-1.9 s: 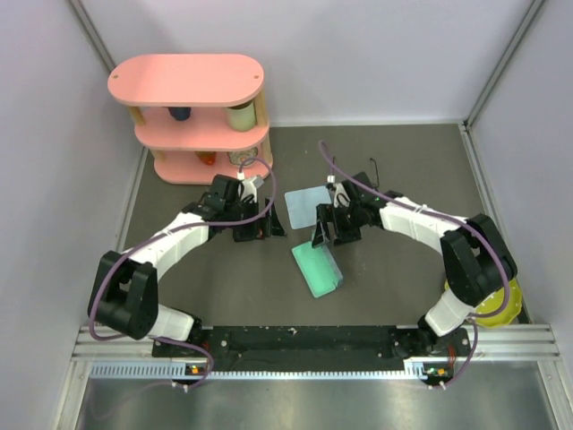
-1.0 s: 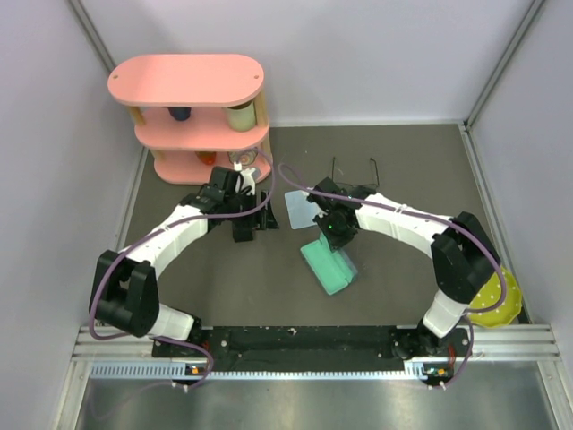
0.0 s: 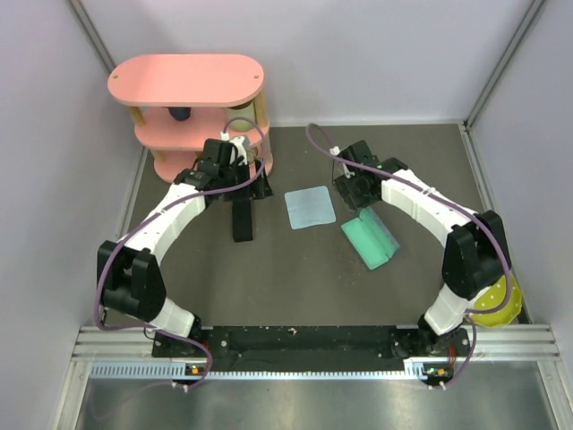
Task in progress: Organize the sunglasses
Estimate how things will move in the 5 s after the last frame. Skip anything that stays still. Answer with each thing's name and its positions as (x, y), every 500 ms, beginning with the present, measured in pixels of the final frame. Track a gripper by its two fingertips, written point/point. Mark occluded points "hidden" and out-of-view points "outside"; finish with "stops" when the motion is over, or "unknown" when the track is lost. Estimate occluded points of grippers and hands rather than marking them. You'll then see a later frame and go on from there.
light blue cleaning cloth: (310, 207) (310, 207) (310, 207) (310, 207) (310, 207) (308, 210) (300, 230) (296, 249) (295, 256) stops
robot's left gripper: (248, 196)/(272, 194) (238, 201)/(256, 196) (243, 208)/(260, 204) (243, 209)/(260, 204) (226, 216)/(243, 208) (212, 222)/(229, 212) (217, 224)/(233, 214) (223, 243)/(239, 233) (247, 260)/(258, 254) (250, 252)/(261, 246) (255, 249)/(266, 243)
robot's right gripper: (355, 208)/(374, 198) (337, 232)/(339, 231) (367, 263)/(368, 263) (351, 254)/(358, 253) (293, 225)/(307, 220) (293, 222)/(296, 221) (294, 238)/(294, 238) (277, 270)/(297, 262) (306, 231)/(313, 228) (301, 230)/(307, 227) (304, 227)/(304, 227)

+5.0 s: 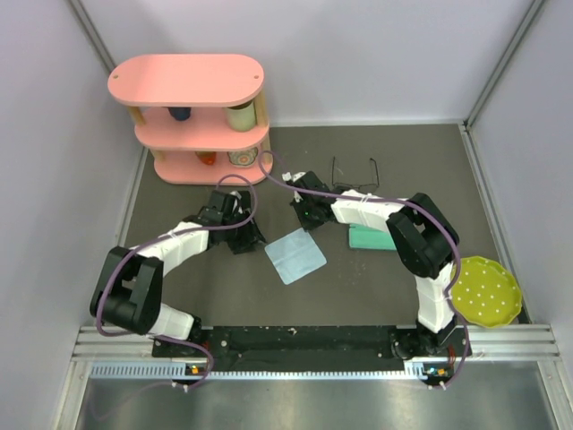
robot's left gripper: (255, 248)/(266, 243) (254, 247)/(266, 242) (253, 248)/(265, 243) (266, 242)/(276, 238) (273, 236)/(282, 233) (278, 236)/(286, 234) (275, 234)/(279, 234) (277, 234)/(280, 233) (279, 234)/(279, 234) (282, 225)/(282, 225) (280, 233)/(280, 233)

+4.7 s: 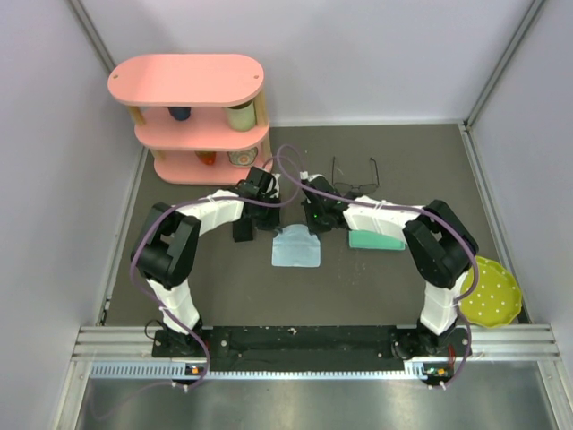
light blue cleaning cloth: (296, 246) (296, 250) (295, 254) stops
robot's left gripper: (281, 231)/(281, 231) (279, 233)/(279, 233) (277, 244)/(277, 244) (277, 247)/(277, 247) (277, 251)/(277, 251) (273, 253)/(280, 254) (278, 250)/(281, 250) (286, 252)/(288, 251) stops
robot's right gripper: (312, 229)/(312, 229) (310, 238)/(310, 238) (314, 243)/(314, 243) (313, 245)/(313, 245) (314, 250)/(314, 250) (312, 254)/(319, 253) (312, 248)/(316, 248) (302, 250)/(302, 250) (303, 260)/(303, 260) (299, 250)/(299, 250) (301, 251)/(301, 251)

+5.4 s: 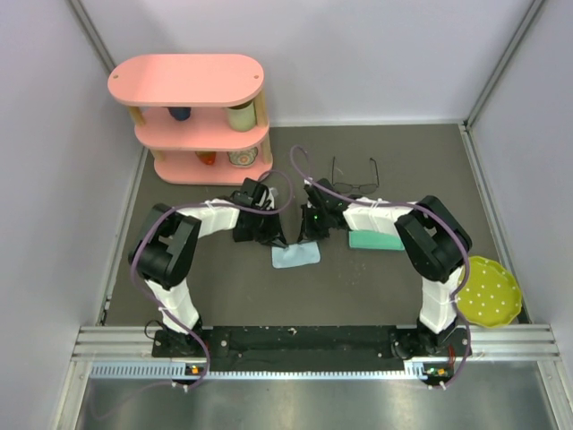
robot's left gripper: (285, 246)/(287, 245) (279, 239)/(281, 239) (286, 245)/(287, 245) (280, 249)/(281, 248) (277, 247)/(278, 247) (273, 247)/(277, 247) (264, 247)/(273, 245) (258, 248)/(267, 245) (255, 248)/(265, 245) (253, 253)/(262, 250) (263, 256)/(272, 252)
robot's right gripper: (300, 241)/(300, 241) (304, 232)/(305, 232) (297, 235)/(298, 235) (297, 245)/(298, 245) (309, 238)/(310, 238) (324, 230)/(326, 231) (313, 240)/(320, 239) (311, 243)/(319, 240) (313, 242)/(317, 241) (313, 242)/(313, 242) (320, 248)/(320, 248)

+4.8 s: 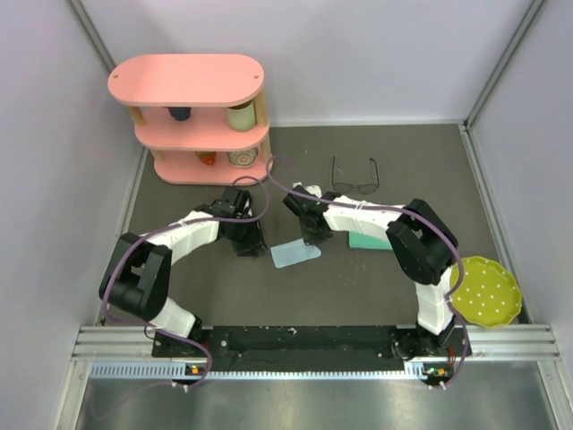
light blue cleaning cloth: (295, 253) (300, 254) (300, 254) (300, 254) (301, 255) (309, 244) (335, 238) (353, 235) (364, 236) (373, 237) (372, 237)
robot's left gripper: (258, 255)/(268, 251) (272, 253)/(280, 250) (276, 251)/(283, 250) (280, 252)/(282, 252) (281, 252)/(281, 252) (299, 236)/(299, 236) (322, 226)/(322, 226) (350, 227)/(350, 227) (357, 231)/(357, 231) (360, 229)/(360, 229) (354, 230)/(354, 230)
robot's right gripper: (315, 243)/(315, 243) (320, 250)/(320, 250) (320, 250)/(320, 250) (320, 250)/(320, 250) (319, 249)/(319, 249) (322, 242)/(322, 242) (351, 232)/(351, 232) (377, 231)/(377, 231) (393, 235)/(393, 235) stops

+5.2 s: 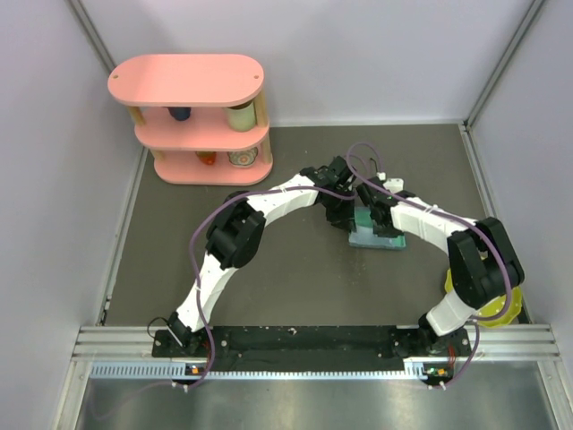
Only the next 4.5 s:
robot's left gripper: (351, 231)/(355, 231) (350, 232)/(359, 231) (350, 232)/(361, 231) (350, 233)/(360, 232) (354, 232)/(357, 231) (363, 234)/(363, 234) (352, 241)/(352, 241) (348, 240)/(348, 240) (346, 240)/(349, 240) (346, 234)/(355, 234)
robot's right gripper: (392, 234)/(392, 234) (394, 234)/(394, 234) (395, 238)/(395, 238) (391, 235)/(400, 235) (389, 229)/(389, 229) (374, 240)/(374, 240) (373, 234)/(373, 234) (383, 234)/(383, 234) (378, 233)/(378, 233) (369, 230)/(369, 230)

